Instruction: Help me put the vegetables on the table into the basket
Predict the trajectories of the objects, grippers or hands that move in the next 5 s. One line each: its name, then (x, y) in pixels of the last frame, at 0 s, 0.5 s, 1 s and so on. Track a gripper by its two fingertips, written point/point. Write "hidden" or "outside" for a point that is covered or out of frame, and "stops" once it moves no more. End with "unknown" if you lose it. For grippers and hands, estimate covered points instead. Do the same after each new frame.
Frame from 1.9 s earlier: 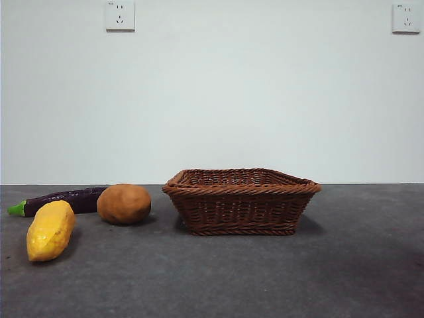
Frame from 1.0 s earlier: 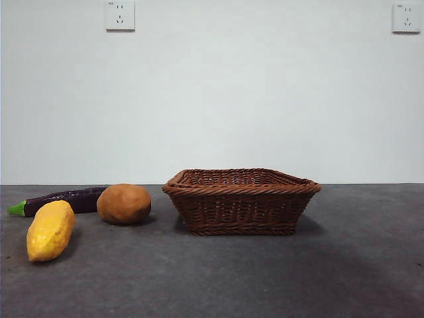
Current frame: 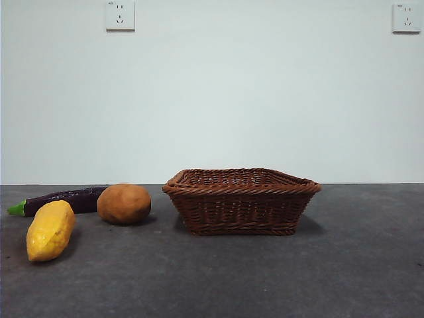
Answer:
brown wicker basket: (241, 201) (241, 201) (241, 201) (241, 201) (241, 201) (245, 200) (250, 178) (295, 62) (314, 12) (313, 6) (313, 4)
left gripper: outside outside outside outside outside outside outside (0, 123)/(56, 104) (18, 183)/(85, 166) (20, 228)/(89, 214) (27, 227)/(76, 224)
right gripper: outside outside (362, 4)/(404, 23) (296, 100)/(342, 120) (262, 168)/(309, 183) (268, 186)/(287, 190) (270, 158)/(279, 160) outside outside outside outside

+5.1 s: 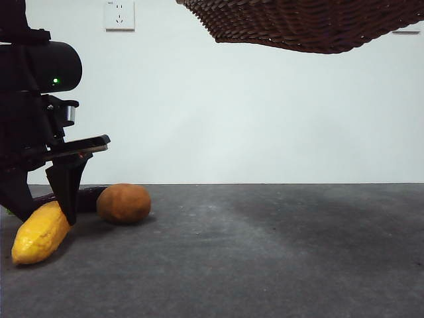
brown wicker basket: (313, 4) (317, 109) (288, 187) (269, 187) (272, 195) (295, 155) (331, 68) (332, 64) (330, 64) (330, 64) (330, 69)
yellow ridged squash: (42, 233) (30, 136) (107, 64) (236, 152) (247, 182) (267, 144) (313, 59) (322, 54) (321, 52) (321, 53) (320, 58)
brown potato: (124, 204) (124, 204) (124, 204) (124, 204) (124, 204) (124, 204) (124, 204) (124, 204) (124, 204) (130, 204) (137, 199)
left gripper: (32, 224)/(72, 225) (29, 118)/(69, 123) (87, 60)/(139, 44) (212, 150)/(258, 123) (203, 155)/(268, 95) (123, 68)/(180, 24) (80, 128)/(140, 108) (86, 180)/(146, 165) (93, 204)/(153, 191) (106, 205)/(148, 193) (114, 197)/(153, 188)
right gripper: outside (325, 105)/(335, 106) (302, 153)/(314, 153) (286, 150)/(298, 150) (289, 152)/(301, 151) (310, 122)/(321, 121) (345, 44)/(355, 44) (349, 41)/(358, 41) (347, 38)/(357, 39) (346, 38)/(356, 39) (346, 44)/(356, 45)

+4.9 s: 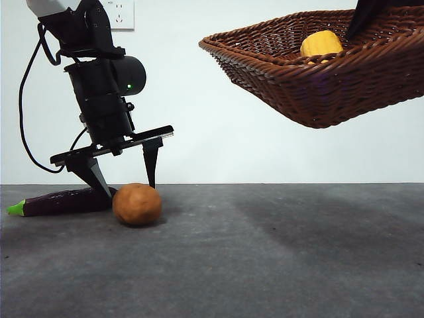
brown wicker basket: (330, 64) (329, 105) (302, 155) (297, 164) (297, 164) (295, 159) (294, 156) (292, 157) (291, 157) (298, 176) (270, 184)
yellow ridged squash: (321, 53) (312, 97) (272, 147) (263, 156) (260, 156) (257, 149) (256, 140) (261, 144) (261, 144) (264, 164) (236, 173)
brown potato: (137, 204) (135, 159) (235, 53) (296, 96) (316, 140) (318, 143) (322, 137) (327, 140) (327, 140) (327, 157) (296, 167)
purple eggplant: (67, 202) (67, 202) (67, 202) (67, 202) (67, 202) (67, 202) (67, 202) (67, 202) (67, 202) (66, 105) (151, 29)
left gripper: (114, 203)/(153, 193) (118, 156)/(155, 149) (210, 55)/(260, 28) (271, 96)/(326, 78) (287, 115)/(345, 89) (136, 61)/(174, 47) (73, 113)/(95, 113) (82, 190)/(103, 193) (82, 199)/(96, 203) (80, 100)/(95, 104) outside
right gripper: (346, 38)/(356, 39) (339, 85)/(349, 86) (313, 131)/(324, 131) (312, 138)/(324, 139) (313, 138)/(325, 138) (311, 131)/(322, 132) (310, 127)/(321, 128) (308, 128)/(319, 129) (307, 128)/(319, 129) (310, 143)/(322, 144) (290, 148)/(301, 150)

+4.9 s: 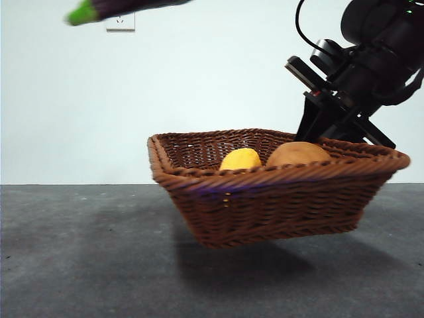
brown wicker basket: (273, 186) (262, 179) (260, 177) (262, 155) (335, 101) (365, 158) (364, 204) (363, 211) stops
yellow ridged squash: (238, 175) (229, 168) (232, 167) (229, 142) (324, 91) (361, 150) (365, 196) (365, 204) stops
brown potato: (299, 169) (287, 162) (285, 160) (287, 137) (372, 81) (407, 142) (408, 194) (407, 202) stops
purple eggplant: (132, 1) (196, 97) (214, 146) hidden hidden (341, 160) (333, 188) (333, 195) stops
left gripper: outside (205, 113)/(240, 113) (202, 142)/(243, 125) outside outside outside outside outside outside outside outside
right gripper: (291, 150)/(302, 151) (287, 144)/(298, 146) (286, 143)/(297, 144) (288, 124)/(298, 125) (364, 72)/(373, 73) (396, 132)/(404, 134) (397, 183)/(406, 184) (385, 147)/(411, 159) outside outside outside

